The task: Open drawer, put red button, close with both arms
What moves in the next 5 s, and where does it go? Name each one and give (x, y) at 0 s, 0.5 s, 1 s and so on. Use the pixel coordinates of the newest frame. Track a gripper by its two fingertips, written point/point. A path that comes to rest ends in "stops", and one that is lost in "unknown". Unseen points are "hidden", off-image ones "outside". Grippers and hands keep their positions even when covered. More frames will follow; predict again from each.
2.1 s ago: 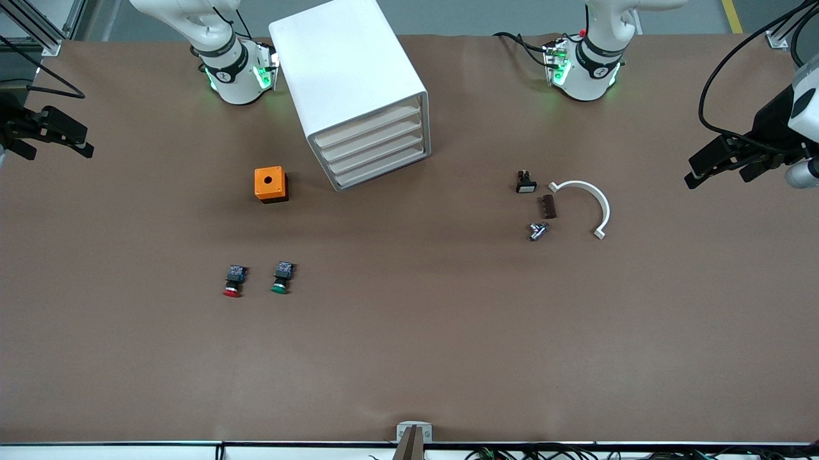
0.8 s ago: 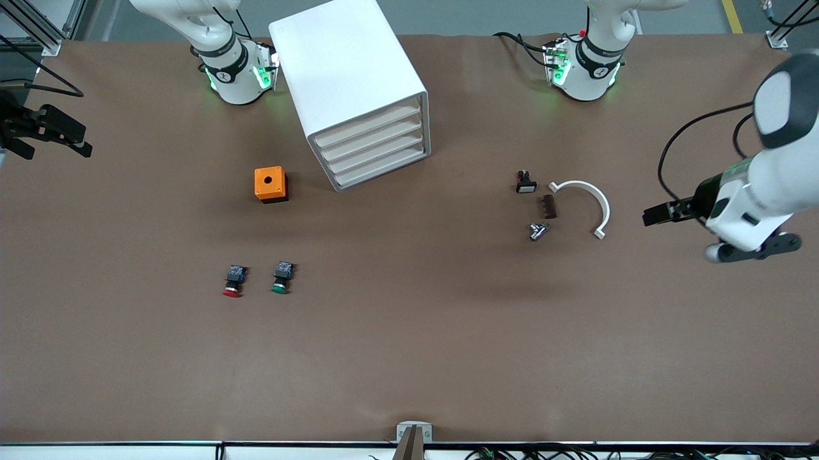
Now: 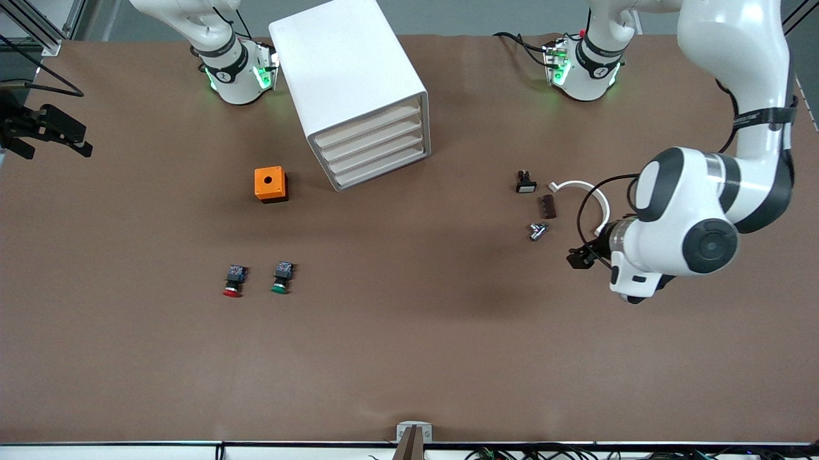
white drawer: (351, 92) (351, 92) (351, 92) (351, 92) (351, 92) (351, 92) (351, 92) (351, 92) (353, 96) (364, 119) (376, 147)
robot's left gripper: (573, 253)/(606, 229) (503, 247)/(528, 218) (460, 224)/(476, 189) (431, 201)/(437, 167) (413, 186)/(414, 157) (403, 163)/(402, 146) (400, 144)/(398, 130) (392, 119)/(391, 113) (394, 119)/(393, 118) (404, 140)/(404, 138) (418, 169)/(418, 167)

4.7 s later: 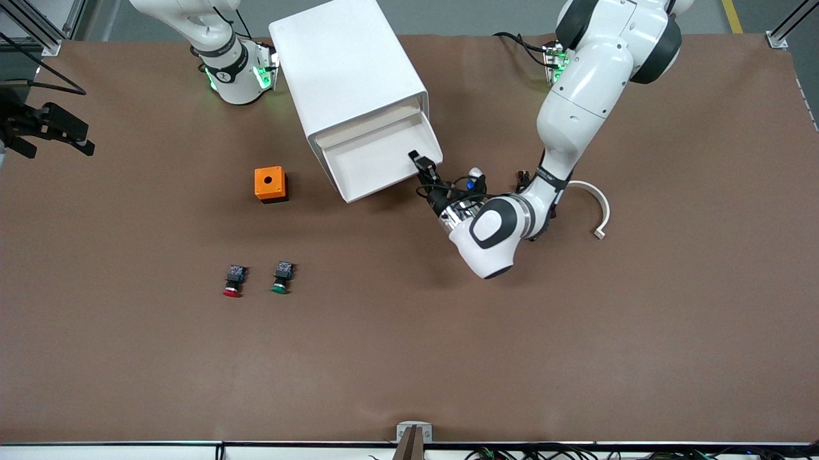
white drawer: (371, 134) (380, 157) stops
robot's left gripper: (410, 152)/(410, 151) (420, 177)/(419, 174) (418, 192)/(425, 173) (427, 222)/(445, 191) (437, 243)/(461, 215) (457, 267)/(486, 244) (472, 281)/(505, 260) (487, 290)/(521, 269) stops
robot's right gripper: (37, 154)/(91, 151) (39, 155)/(92, 153) (47, 169)/(99, 167) (64, 205)/(112, 204) (75, 233)/(121, 233) (128, 255)/(169, 258) (161, 261)/(197, 266) (193, 263)/(226, 270) (210, 268)/(242, 276) (215, 270)/(247, 278) (218, 271)/(249, 278)

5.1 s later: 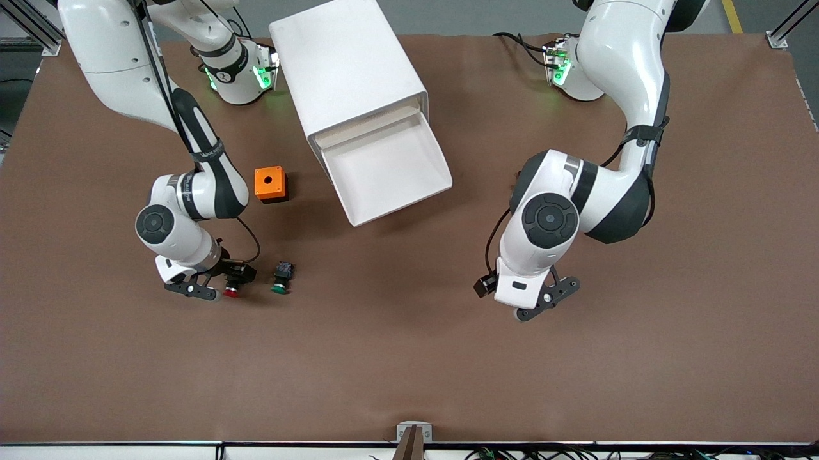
red push button: (234, 281) (234, 281) (234, 281) (236, 279) (241, 273) (250, 263) (278, 234) (307, 212) (336, 197) (365, 181) (373, 187)
robot's right gripper: (218, 271)/(249, 278) (222, 272)/(249, 278) (227, 274)/(246, 278) (230, 274)/(244, 277) (232, 272)/(245, 276) (248, 252)/(262, 258) (275, 221)/(289, 230) (322, 189)/(335, 200) (344, 177)/(355, 189) (369, 171)/(378, 183) (380, 179)/(389, 192)

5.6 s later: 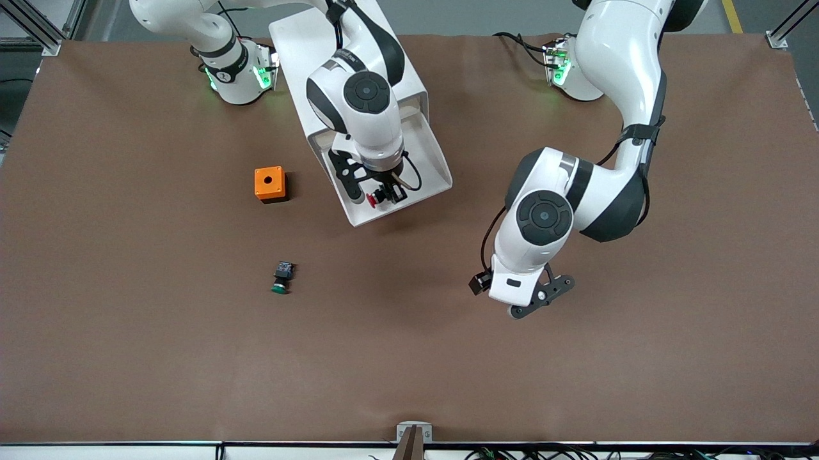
robot's left gripper: (483, 287)/(517, 267) (480, 286)/(515, 266) (480, 285)/(515, 266) (480, 285)/(515, 266) (480, 285)/(515, 266) (480, 285)/(514, 265) (479, 285)/(514, 265) (476, 283)/(511, 264) (458, 273)/(493, 256) (428, 256)/(463, 241) (395, 237)/(429, 224)
robot's right gripper: (388, 185)/(396, 198) (393, 184)/(400, 198) (397, 187)/(403, 201) (402, 185)/(407, 199) (402, 184)/(408, 198) (403, 182)/(408, 198) (400, 169)/(412, 202) (377, 173)/(395, 206) (341, 182)/(367, 212) (273, 189)/(306, 215) (196, 200)/(238, 217)

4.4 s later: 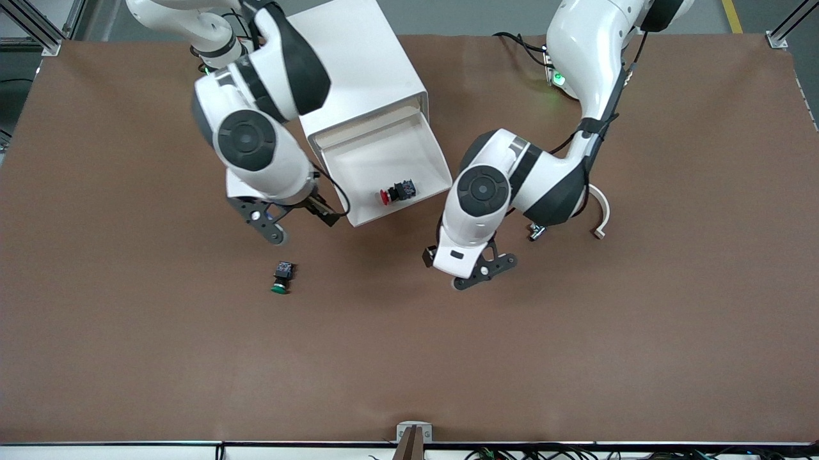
red push button: (398, 193) (398, 193) hidden hidden hidden hidden hidden (370, 134) stops
white drawer: (380, 157) (380, 157) (376, 148) (371, 135) (359, 111) (353, 98) stops
robot's left gripper: (437, 261)/(473, 246) (402, 242)/(437, 228) (382, 225)/(416, 213) (370, 202)/(404, 192) (365, 174)/(397, 163) (355, 161)/(387, 147) (351, 155)/(382, 141) (353, 163)/(384, 148) (389, 184)/(425, 166) (503, 189)/(545, 171) (619, 174)/(665, 165)
robot's right gripper: (295, 186)/(327, 214) (214, 198)/(254, 218) (140, 206)/(187, 215) (81, 203)/(131, 205) (53, 197)/(104, 199) (54, 207)/(104, 207) (49, 211)/(99, 213) (50, 212)/(100, 213) (44, 211)/(94, 213) (42, 206)/(92, 208) (39, 198)/(89, 201)

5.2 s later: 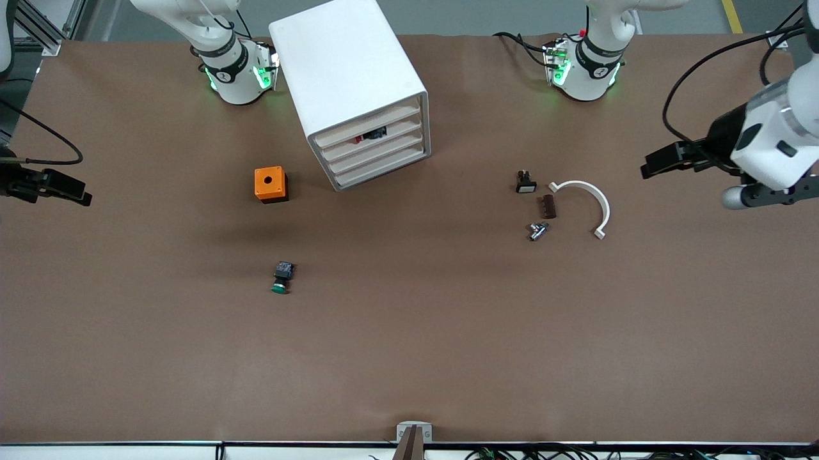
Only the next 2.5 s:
robot's left gripper: (645, 173)/(692, 167) (681, 175)/(728, 172) (682, 184)/(729, 181) (677, 186)/(725, 184) (685, 189)/(733, 186) (690, 189)/(738, 187)
robot's right gripper: (38, 198)/(87, 201) (28, 195)/(78, 198) (23, 181)/(75, 184) (28, 167)/(78, 170) (26, 160)/(77, 162) (35, 157)/(85, 158)

